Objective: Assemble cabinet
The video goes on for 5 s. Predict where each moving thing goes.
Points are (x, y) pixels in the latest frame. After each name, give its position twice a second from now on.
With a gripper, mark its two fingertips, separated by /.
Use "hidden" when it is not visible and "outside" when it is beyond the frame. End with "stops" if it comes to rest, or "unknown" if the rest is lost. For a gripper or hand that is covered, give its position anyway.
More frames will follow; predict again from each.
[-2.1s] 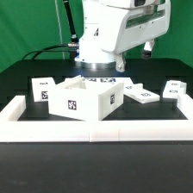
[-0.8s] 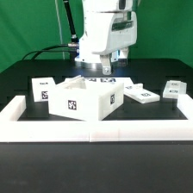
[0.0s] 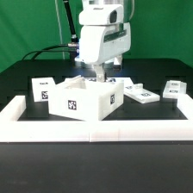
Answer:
white cabinet body: (87, 98) (87, 98) (87, 97) (88, 97) (88, 96) (88, 97) (90, 100) (99, 102) (108, 104) (116, 105) (125, 106)
gripper: (102, 80)/(115, 73) (104, 92)/(116, 83) (105, 96)/(117, 86) (110, 92)/(112, 90) (111, 91)/(112, 91) (110, 91)/(111, 91) (110, 92)/(110, 91) (116, 95)/(116, 94) (119, 96)/(119, 95) (130, 98)/(130, 97) (133, 98)/(133, 98)

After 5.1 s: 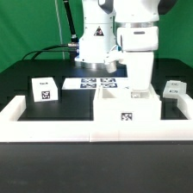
white cabinet body: (126, 106) (153, 107) (159, 107) (161, 108) stops
gripper: (136, 98)/(135, 98) (157, 98)/(157, 98) (165, 99)/(165, 98) (165, 97)/(163, 92) (159, 76)/(162, 70) (159, 74)/(165, 68) (158, 76)/(162, 70) (176, 79)/(179, 73) (173, 87)/(176, 79) (173, 90)/(176, 82) (174, 89)/(176, 84)

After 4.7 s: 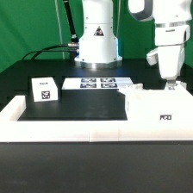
white cabinet door: (175, 90) (174, 90) (174, 90) (172, 84) (167, 80) (163, 80) (163, 80) (163, 80) (163, 80) (163, 80) (163, 81)
gripper: (173, 91)/(176, 83) (174, 87)/(175, 86) (175, 87)/(175, 86) (172, 81)/(172, 80) (166, 76)/(166, 76) (162, 77)/(162, 76) (162, 76)/(161, 76) (163, 76)/(162, 75) (162, 76)/(161, 75) stops

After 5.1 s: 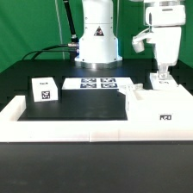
white cabinet door: (163, 81) (165, 84) (166, 86) (167, 88) (169, 91) (170, 93) (172, 96) stops
gripper: (163, 78)/(162, 77) (165, 80)/(164, 80) (164, 82)/(164, 81) (166, 84)/(166, 83) (168, 88)/(168, 87) (169, 89)/(168, 88) (171, 92)/(170, 91) (170, 92)/(170, 91) (168, 85)/(166, 79) (159, 72)/(157, 63) (160, 72)/(154, 64)

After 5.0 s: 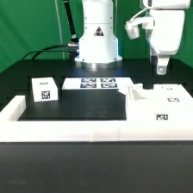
white cabinet door: (139, 93) (139, 93) (139, 93) (139, 93) (139, 93) (139, 93) (138, 93) (135, 90) (129, 81) (124, 71) (125, 73)
gripper: (160, 72)/(154, 64) (161, 73)/(148, 64) (158, 74)/(140, 66) (153, 76)/(132, 68) (150, 81)/(130, 71) (149, 90)/(130, 78) (144, 91)/(132, 83) (137, 88)/(135, 87) (132, 78)/(131, 77) (128, 69)/(128, 67) (128, 69)/(127, 68)

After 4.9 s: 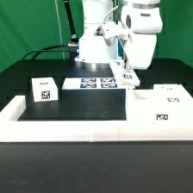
white cabinet door: (125, 73) (124, 73) (132, 74) (135, 78) (137, 81) (137, 82) (137, 83) (139, 85) (141, 86) (142, 88) (144, 91)
gripper: (128, 69)/(127, 68) (128, 69)/(127, 68) (135, 70)/(135, 70) (138, 73)/(138, 72) (140, 77)/(139, 76) (140, 78)/(140, 77) (139, 79)/(139, 78) (140, 80)/(139, 79) (141, 81)/(141, 80) (147, 85)/(146, 84) (148, 88)/(147, 87)

